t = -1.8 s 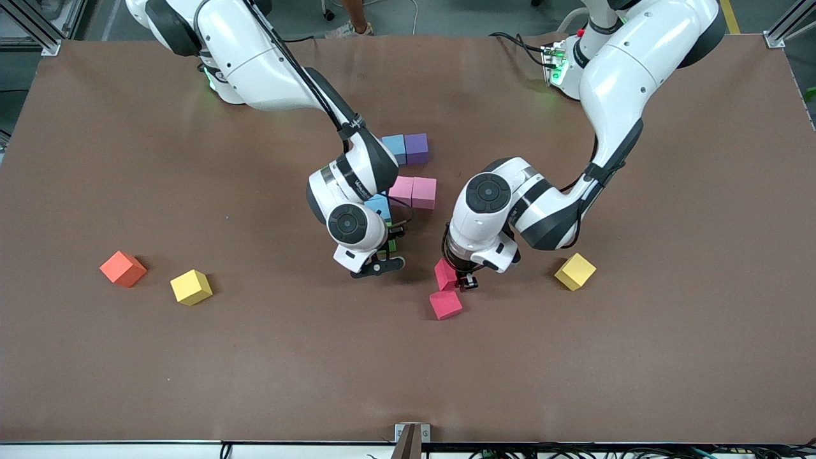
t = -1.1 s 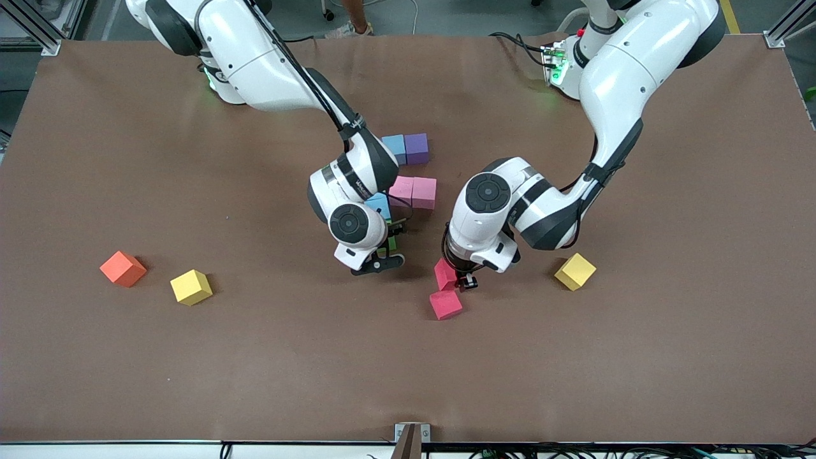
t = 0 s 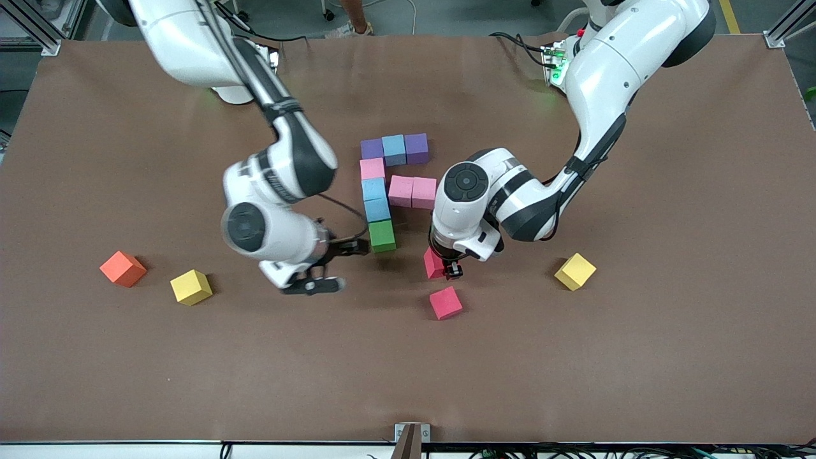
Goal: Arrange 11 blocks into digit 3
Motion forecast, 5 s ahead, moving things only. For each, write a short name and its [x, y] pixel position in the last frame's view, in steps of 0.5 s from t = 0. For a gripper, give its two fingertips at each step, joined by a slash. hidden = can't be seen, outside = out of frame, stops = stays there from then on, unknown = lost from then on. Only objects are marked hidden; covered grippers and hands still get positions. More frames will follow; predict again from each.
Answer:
red block: [436, 263] [418, 245] [419, 241] [413, 237] stops
robot's left gripper: [445, 266]/[443, 260] [424, 248]/[423, 242] [423, 243]/[422, 237] [417, 239]/[416, 233] [414, 238]/[413, 232] [416, 250]/[411, 223] [420, 249]/[416, 218] [476, 269]/[485, 235] [576, 278]/[593, 247] [571, 276]/[592, 251] [571, 281]/[593, 258]
robot's right gripper: [329, 253]/[365, 250] [204, 269]/[243, 274] [98, 243]/[139, 251] [39, 216]/[81, 224] [30, 216]/[74, 224] [26, 216]/[74, 221] [26, 214]/[74, 219] [31, 212]/[79, 216] [35, 211]/[84, 214] [33, 208]/[83, 211] [38, 208]/[89, 211]

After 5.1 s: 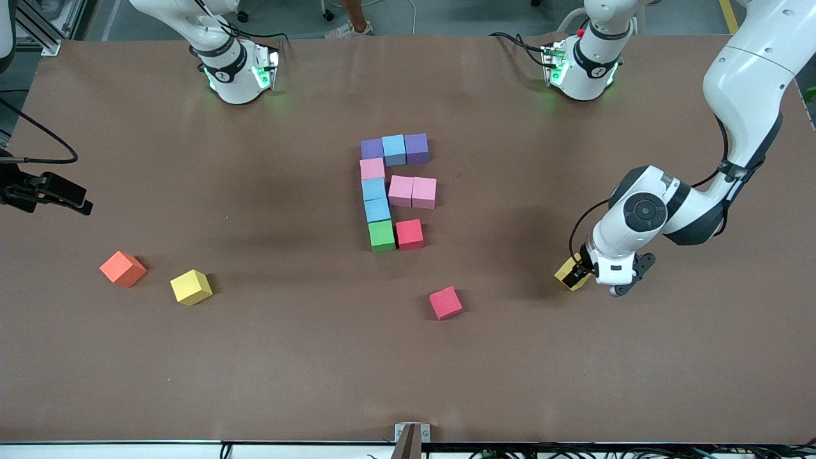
yellow block: [575, 272] [572, 274] [524, 267] [459, 245] [444, 238] [435, 231] stops
robot's left gripper: [570, 281]/[592, 258] [574, 278]/[579, 272] [524, 270]/[524, 264] [460, 246]/[459, 241] [444, 240]/[443, 235] [434, 231]/[433, 226] [432, 231]/[432, 226] [431, 231]/[430, 226] [430, 232]/[429, 227] [436, 245]/[431, 218] [437, 246]/[432, 213]

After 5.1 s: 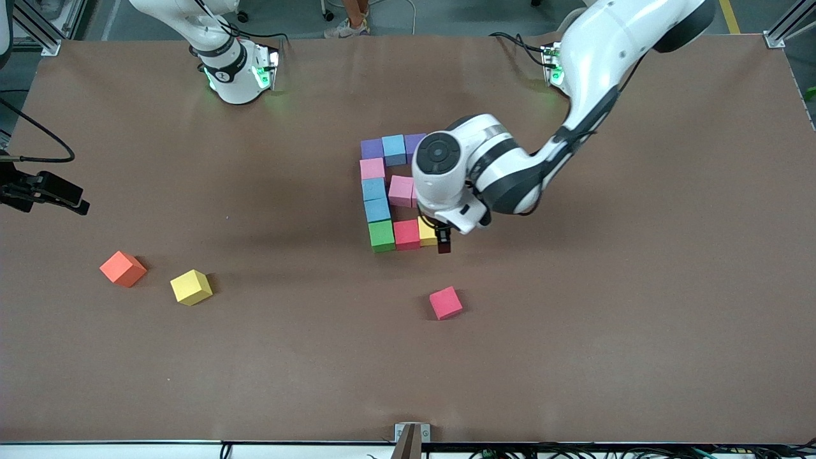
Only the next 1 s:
robot's left gripper: [443, 245]/[438, 211] [560, 283]/[571, 243] [650, 292]/[677, 258]

